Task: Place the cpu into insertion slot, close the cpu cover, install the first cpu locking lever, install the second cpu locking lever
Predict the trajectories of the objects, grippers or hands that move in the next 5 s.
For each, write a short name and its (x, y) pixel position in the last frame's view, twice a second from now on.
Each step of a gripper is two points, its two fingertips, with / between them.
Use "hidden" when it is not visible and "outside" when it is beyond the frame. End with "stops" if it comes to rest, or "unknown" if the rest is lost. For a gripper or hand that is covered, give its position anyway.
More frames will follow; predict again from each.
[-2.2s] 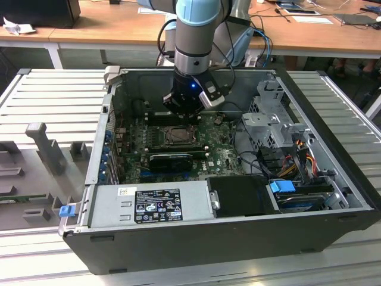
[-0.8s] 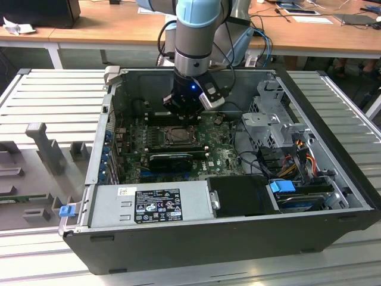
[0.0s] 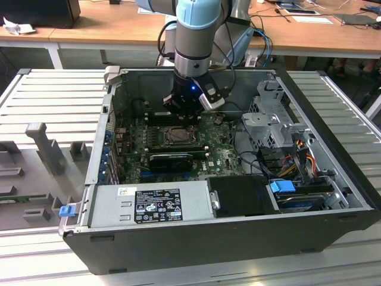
gripper: (185, 126)/(185, 126) (185, 122)/(185, 122) (185, 123)/(185, 123) (185, 124)/(185, 124) (186, 124)/(185, 124) (186, 127)/(186, 127) (186, 125)/(186, 125) (187, 120)/(187, 120) (188, 124)/(187, 124) (188, 128)/(188, 128) (189, 135)/(188, 135)

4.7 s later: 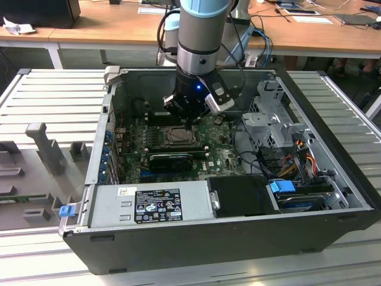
gripper: (188, 130)/(188, 130) (188, 135)/(188, 135) (189, 138)/(188, 138) (183, 140)/(182, 140) (176, 140)/(176, 140) (175, 143)/(175, 143) (173, 145)/(172, 145) (169, 146)/(169, 146) (167, 146)/(167, 146) stops

